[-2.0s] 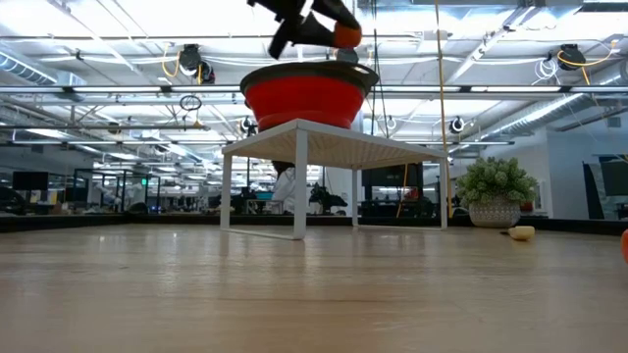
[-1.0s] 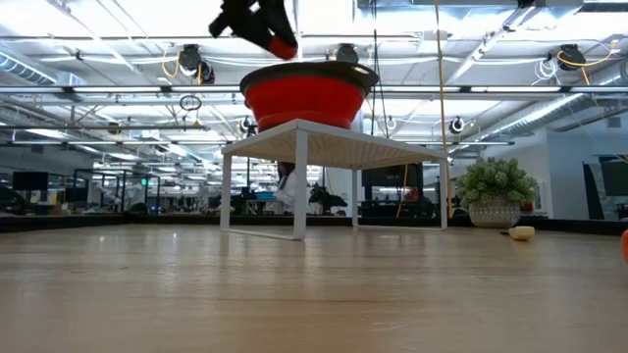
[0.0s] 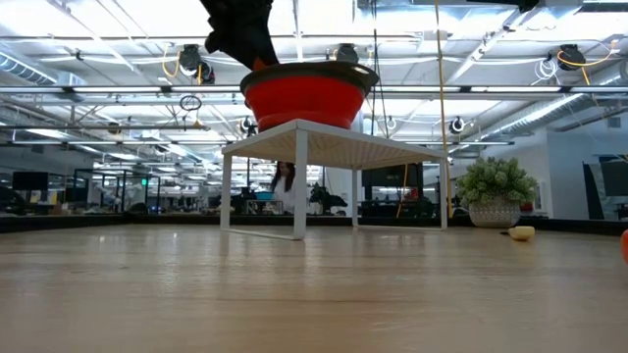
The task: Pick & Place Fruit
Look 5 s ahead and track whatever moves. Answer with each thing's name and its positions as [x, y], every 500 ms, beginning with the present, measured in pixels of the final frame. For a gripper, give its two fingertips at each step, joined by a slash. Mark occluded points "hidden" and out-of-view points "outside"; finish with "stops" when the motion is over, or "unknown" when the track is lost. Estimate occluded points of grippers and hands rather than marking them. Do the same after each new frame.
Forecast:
robot's left gripper: [269, 75]/[277, 69] [268, 78]/[276, 71] [270, 86]/[279, 79] [268, 87]/[281, 77] [255, 54]/[271, 35] [246, 3]/outside outside outside outside outside outside
robot's right gripper: [465, 5]/[465, 5] [465, 5]/[465, 5] [465, 5]/[465, 5] [465, 4]/[465, 4] outside outside outside outside outside outside outside/[615, 218]

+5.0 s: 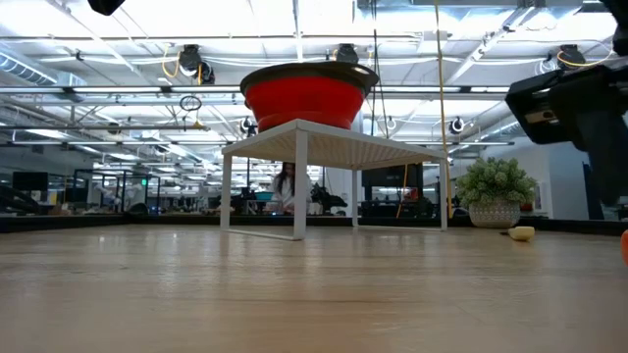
red-orange fruit: [626, 246] [626, 246] [625, 238] [616, 206] hidden hidden hidden hidden hidden hidden hidden
robot's right gripper: outside/[615, 218] outside/[611, 282] outside/[623, 288] outside/[577, 200] outside outside outside outside outside stops

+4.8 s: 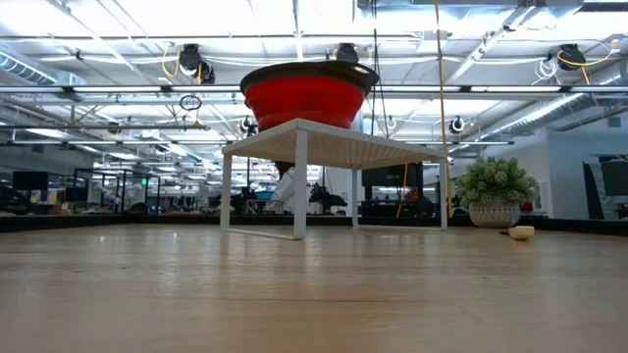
robot's left gripper: outside outside outside outside outside outside [348, 29]/[348, 29] [331, 63]/[331, 63] [329, 69]/[329, 69] [331, 72]/[332, 71] [318, 39]/[327, 29]

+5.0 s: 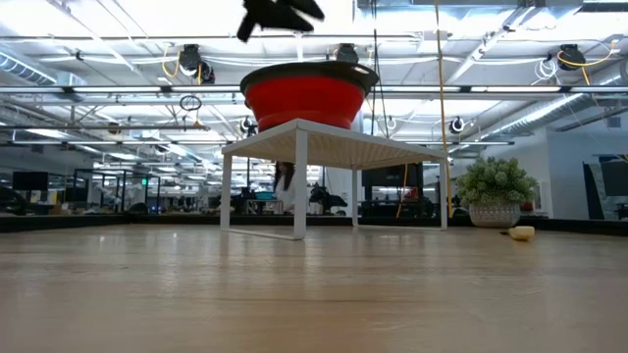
robot's left gripper: [316, 31]/[325, 20] outside outside outside outside outside [159, 3]/[159, 2] [159, 6]/[158, 4] [154, 3]/[153, 1] outside outside
robot's right gripper: outside outside outside outside [448, 7]/[448, 7] [463, 72]/[463, 72] [488, 121]/[488, 121] [487, 124]/[487, 124] [549, 137]/[549, 137] [533, 145]/[535, 145] [533, 167]/[552, 166]

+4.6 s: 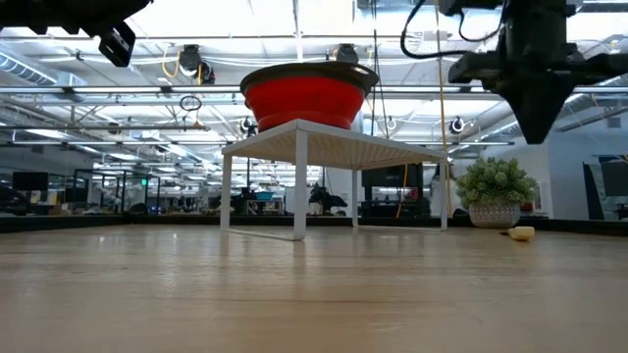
knife with cream handle: [518, 233] [518, 233] [518, 233] [516, 233] [518, 233] [531, 234] [549, 234] [546, 197] [515, 150] [485, 103] [453, 67]
robot's right gripper: [537, 149]/[540, 149] [526, 168]/[548, 167] [505, 198]/[543, 201] [511, 229]/[547, 233] [506, 237]/[534, 242] [529, 246]/[544, 247] [546, 242]/[557, 242] [545, 208]/[556, 209] [529, 133]/[539, 135] [499, 93]/[507, 96] [457, 72]/[463, 76]

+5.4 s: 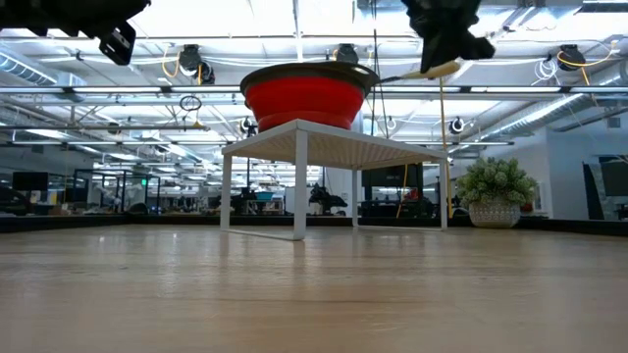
knife with cream handle: [420, 75] [411, 96] [391, 130] [395, 139] [399, 138] [399, 138] [402, 141] stops
robot's right gripper: [426, 81]/[431, 84] [413, 105]/[417, 107] [399, 137]/[403, 138] [399, 148]/[402, 148] [403, 148]/[407, 148] [404, 148]/[408, 148] [409, 156]/[413, 156] [406, 151]/[411, 152] [401, 151]/[411, 152] [408, 103]/[415, 105] [412, 61]/[412, 62]

